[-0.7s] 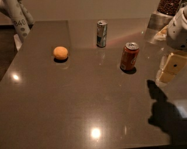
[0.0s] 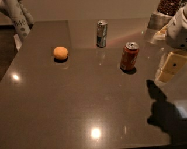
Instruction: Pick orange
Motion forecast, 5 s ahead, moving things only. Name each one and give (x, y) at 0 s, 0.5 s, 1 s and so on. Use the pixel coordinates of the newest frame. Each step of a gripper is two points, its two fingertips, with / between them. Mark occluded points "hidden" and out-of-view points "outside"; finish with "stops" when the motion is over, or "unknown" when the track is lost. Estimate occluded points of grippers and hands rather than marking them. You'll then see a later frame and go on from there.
orange: (60, 53) (60, 53) (60, 53) (60, 53) (60, 53) (60, 53) (60, 53) (61, 53) (61, 53) (62, 53) (66, 46)
robot gripper: (159, 84)/(154, 37) (138, 71)/(139, 30) (118, 59)/(124, 24) (97, 50)/(107, 21) (78, 53)/(89, 29) (64, 57)/(75, 35) (56, 60)/(69, 40) (52, 61)/(64, 45) (55, 60)/(63, 48) (59, 58)/(64, 49) (63, 52)/(68, 43)

